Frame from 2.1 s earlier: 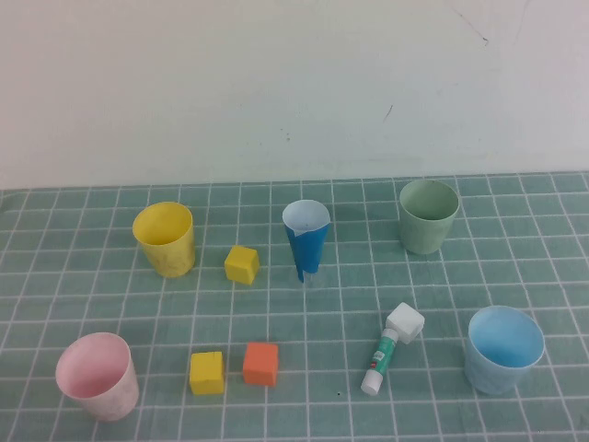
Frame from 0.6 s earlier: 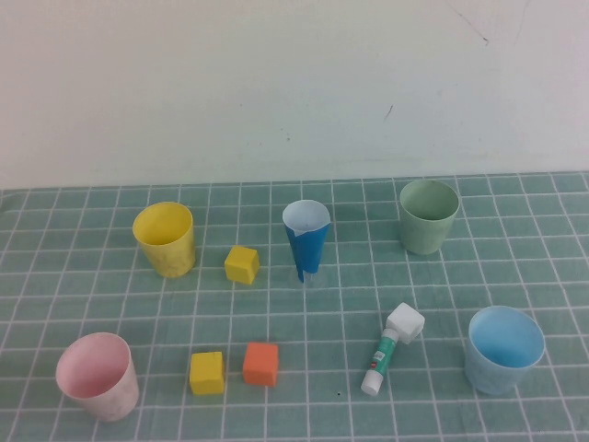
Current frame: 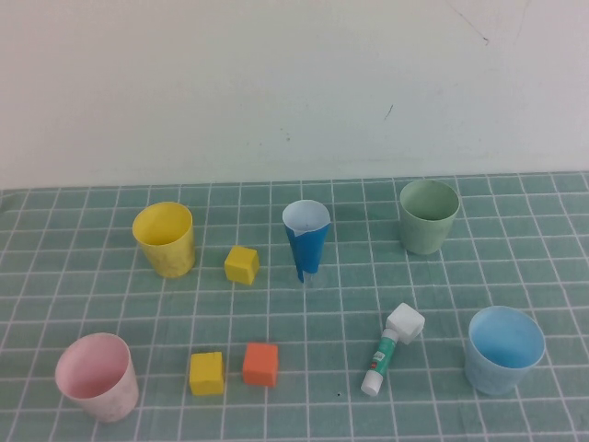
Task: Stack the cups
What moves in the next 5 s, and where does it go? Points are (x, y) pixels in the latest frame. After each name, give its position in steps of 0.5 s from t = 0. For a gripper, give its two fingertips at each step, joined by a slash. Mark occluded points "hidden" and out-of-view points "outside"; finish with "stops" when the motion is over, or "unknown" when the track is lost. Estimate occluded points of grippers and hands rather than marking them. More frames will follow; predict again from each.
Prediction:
yellow cup: (165, 239) (165, 239) (165, 239) (165, 239) (165, 239) (163, 235) (146, 199) (80, 108) (62, 262) (90, 328) (83, 341)
robot's left gripper: outside outside (89, 166)/(89, 166) (151, 214)/(179, 216) (127, 166)/(165, 170) (123, 227)/(152, 229) (131, 198)/(132, 198) (25, 65)/(26, 65) (21, 285)/(22, 285) (48, 329)/(49, 329) (46, 342)/(47, 342)

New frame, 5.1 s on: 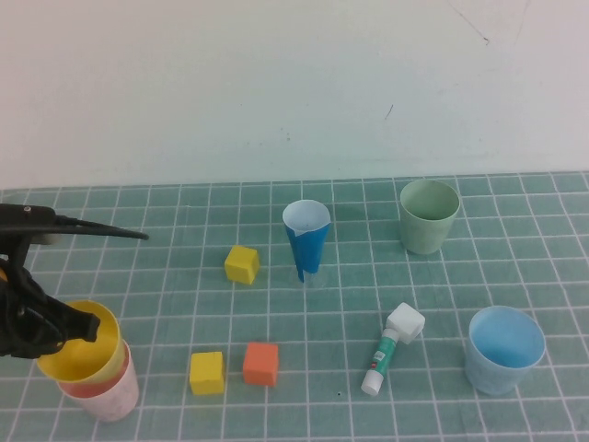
yellow cup: (82, 343) (89, 359) stops
green cup: (428, 216) (428, 216) (428, 216) (428, 216) (434, 217) (485, 145) (538, 117) (546, 303) (525, 321) (517, 328) (509, 335)
robot's left gripper: (43, 342)/(44, 342) (17, 319)/(57, 320) outside outside outside outside outside outside outside stops
robot's right gripper: outside outside outside (445, 185)/(467, 156) (442, 220)/(460, 202) (479, 126)/(480, 125) (574, 110)/(575, 109) (573, 278)/(574, 277) (542, 297)/(543, 296) (514, 311)/(535, 289) (506, 336)/(509, 333)

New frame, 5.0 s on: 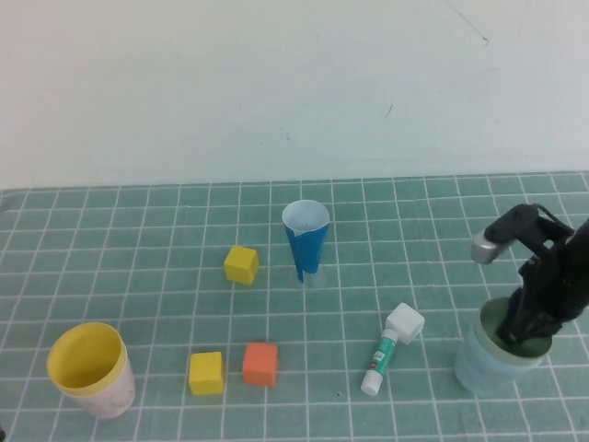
green cup: (509, 335) (343, 233) (202, 259) (119, 308) (114, 320) (109, 329) (94, 342) (82, 353) stops
light blue cup: (499, 352) (332, 248) (191, 273) (109, 322) (104, 332) (102, 340) (93, 353) (87, 363) stops
robot's right gripper: (506, 336)/(509, 333) (394, 186)/(396, 183) (153, 257)/(154, 253) (107, 300)/(108, 296) (103, 310)/(104, 306) (97, 317)/(103, 294) (84, 314)/(92, 288) (156, 188)/(156, 187) outside outside outside

